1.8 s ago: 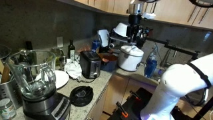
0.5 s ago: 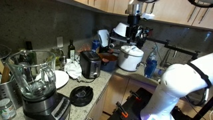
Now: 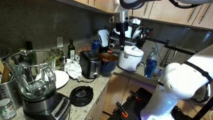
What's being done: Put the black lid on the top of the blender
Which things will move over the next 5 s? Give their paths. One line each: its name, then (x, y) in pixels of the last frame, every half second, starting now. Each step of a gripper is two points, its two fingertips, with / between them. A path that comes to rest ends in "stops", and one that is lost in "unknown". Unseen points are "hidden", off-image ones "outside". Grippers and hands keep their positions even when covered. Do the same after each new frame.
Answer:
gripper: (123, 47)/(123, 50) (116, 54)/(120, 58) (105, 62)/(111, 66) (97, 70)/(104, 75) (90, 76)/(97, 82) (89, 83)/(97, 89) (89, 87)/(96, 93) (87, 86)/(94, 93) (86, 85)/(94, 92) (86, 88)/(93, 93) (88, 90)/(91, 93)

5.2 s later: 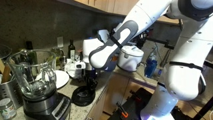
black blender lid: (84, 96) (87, 87) (85, 73) (82, 59) (79, 45) (71, 42) (63, 39) (51, 39) (38, 39) (29, 42) (23, 46)
gripper: (88, 89)/(91, 91) (93, 78)/(96, 80) (93, 62)/(96, 64) (92, 47)/(95, 49) (84, 37)/(88, 39) (73, 32)/(77, 33) (63, 26)/(67, 28) (49, 25)/(54, 26) (36, 23)/(41, 25) (24, 20)/(29, 21) (26, 30)/(29, 31)

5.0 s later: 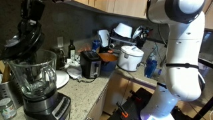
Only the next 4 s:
black blender lid: (23, 46) (25, 50) (27, 53) (30, 54) (34, 55) (31, 57) stops
gripper: (26, 30)/(29, 31) (30, 36)/(34, 37) (41, 46)/(44, 46) (45, 48)/(48, 49) (49, 49)/(54, 50) (53, 48)/(60, 50) (63, 47)/(69, 50) (81, 47)/(84, 50) (92, 50)/(94, 52)

